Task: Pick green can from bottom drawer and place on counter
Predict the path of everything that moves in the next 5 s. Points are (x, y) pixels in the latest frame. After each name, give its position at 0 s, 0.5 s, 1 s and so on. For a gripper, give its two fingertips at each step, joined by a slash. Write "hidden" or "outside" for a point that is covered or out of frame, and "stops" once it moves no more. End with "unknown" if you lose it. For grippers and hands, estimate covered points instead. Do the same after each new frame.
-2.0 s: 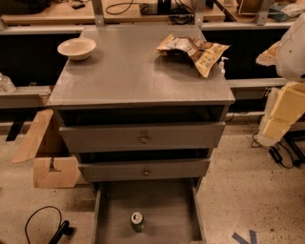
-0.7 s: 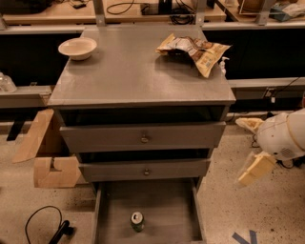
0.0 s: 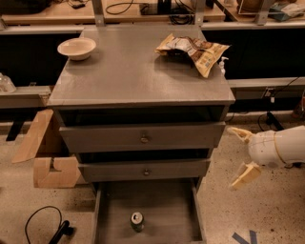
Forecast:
robot gripper with yellow fingers: (227, 129)/(230, 188) (224, 134)/(225, 192) (207, 148)/(207, 203) (189, 161)/(188, 213) (180, 170)/(179, 221) (177, 172)/(176, 223) (166, 180)/(166, 231) (154, 189)/(154, 237) (143, 198)/(142, 242) (136, 200)/(135, 242) (133, 204)/(132, 234)

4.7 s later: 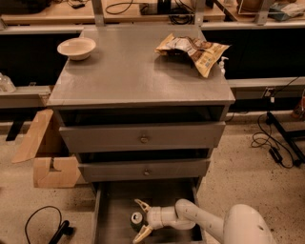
green can: (137, 222) (137, 220) (149, 217) (167, 213) (184, 209) (194, 174) (196, 163) (197, 146) (198, 108) (172, 70) (151, 58)
robot gripper with yellow fingers: (135, 200)/(133, 242) (132, 206)/(131, 230) (142, 205)/(142, 224) (158, 201)/(159, 220) (174, 196)/(176, 215) (183, 160)/(184, 178) (184, 148)/(185, 166) (186, 130)/(186, 147) (189, 89)/(187, 103) (164, 51)/(160, 62) (143, 39)/(138, 48)

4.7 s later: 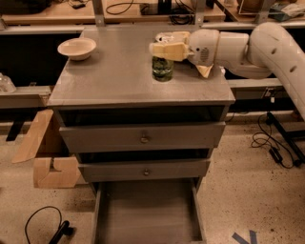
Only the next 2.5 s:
green can: (163, 58) (145, 58) (127, 58) (115, 59) stops
robot gripper with yellow fingers: (155, 38)/(151, 48) (137, 39)/(132, 48) (119, 41)/(114, 48) (108, 41)/(101, 49) (112, 39)/(98, 51) (116, 36)/(95, 53)

